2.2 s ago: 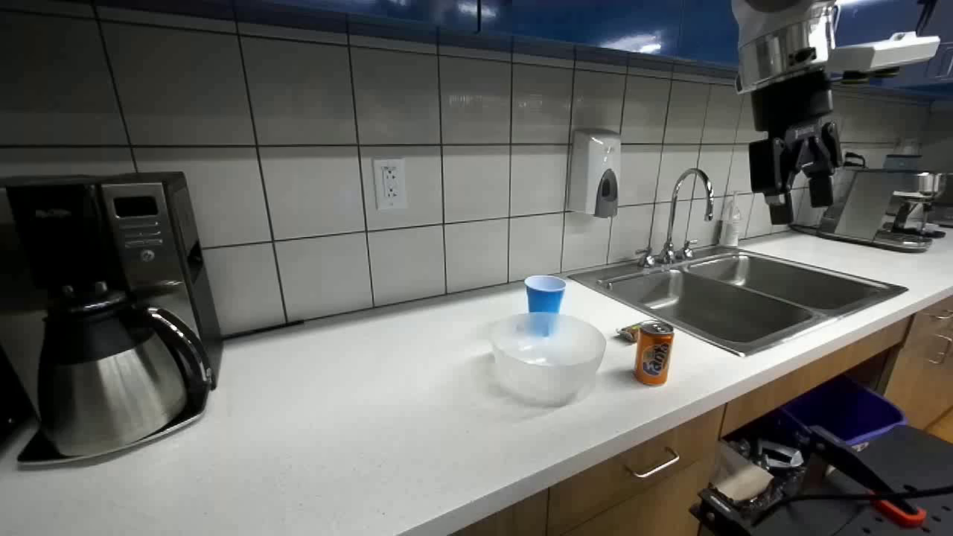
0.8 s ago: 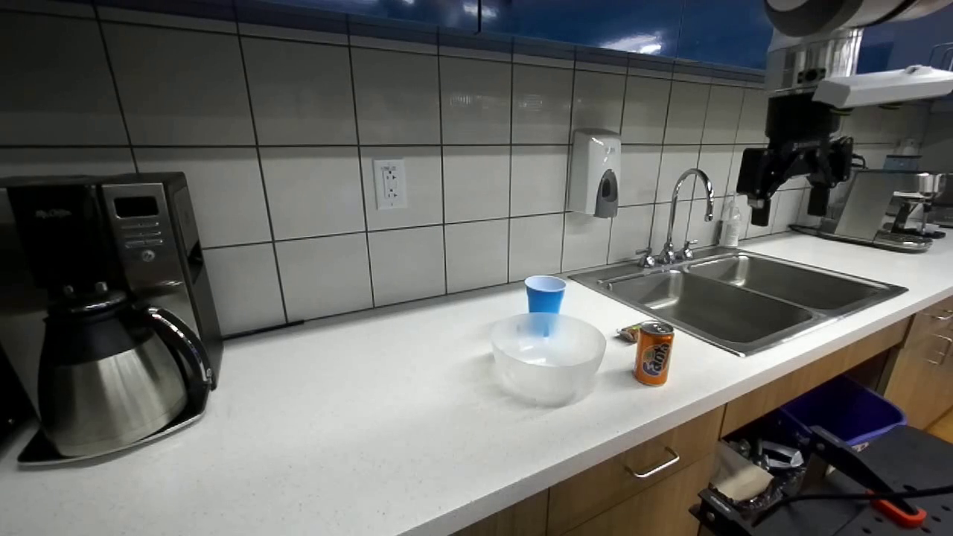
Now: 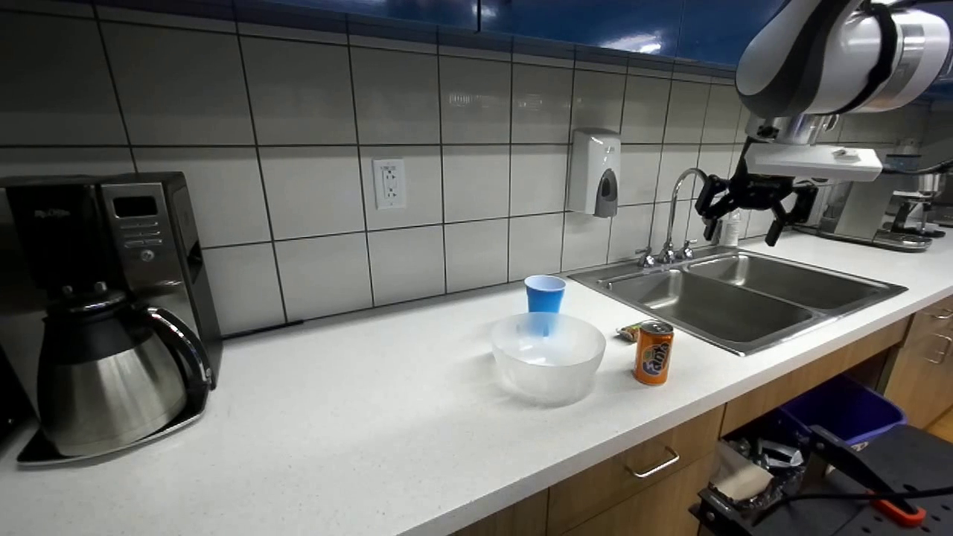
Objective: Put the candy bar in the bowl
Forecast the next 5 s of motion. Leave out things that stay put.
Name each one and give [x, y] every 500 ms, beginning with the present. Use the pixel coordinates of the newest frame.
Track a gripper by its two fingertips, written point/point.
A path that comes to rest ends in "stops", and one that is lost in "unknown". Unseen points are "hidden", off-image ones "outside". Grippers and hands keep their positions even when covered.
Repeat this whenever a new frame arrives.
gripper: [767, 243]/[710, 240] [743, 260]/[689, 251] [713, 270]/[664, 259] [693, 278]/[649, 266] [690, 289]/[646, 279] [682, 300]/[640, 289] [675, 308]/[634, 298] [670, 317]/[630, 308] [668, 323]/[627, 316] [666, 329]/[626, 322] [661, 332]/[630, 327]

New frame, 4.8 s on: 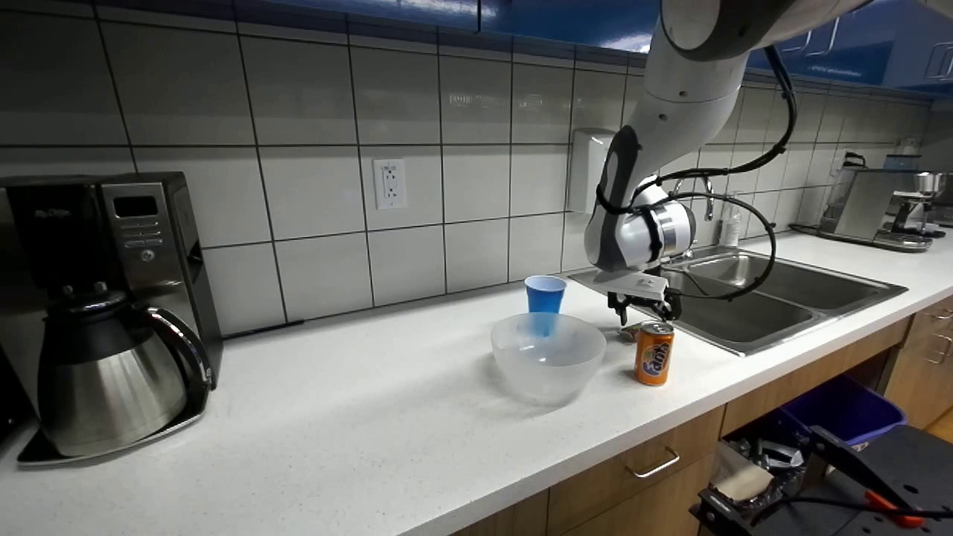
green wrapped candy bar: [637, 331] [637, 326] [637, 321] [637, 314] [634, 298] [630, 282] [616, 278] [593, 287] [573, 317] [562, 340] [551, 361]
gripper: [665, 331]/[626, 325] [653, 332]/[635, 329] [651, 329]/[635, 326] [650, 318]/[633, 314] [649, 298]/[631, 294] [643, 284]/[624, 280] [624, 280]/[605, 277] [595, 286]/[576, 285] [568, 315]/[550, 316] [586, 331]/[569, 333] [601, 332]/[570, 338]

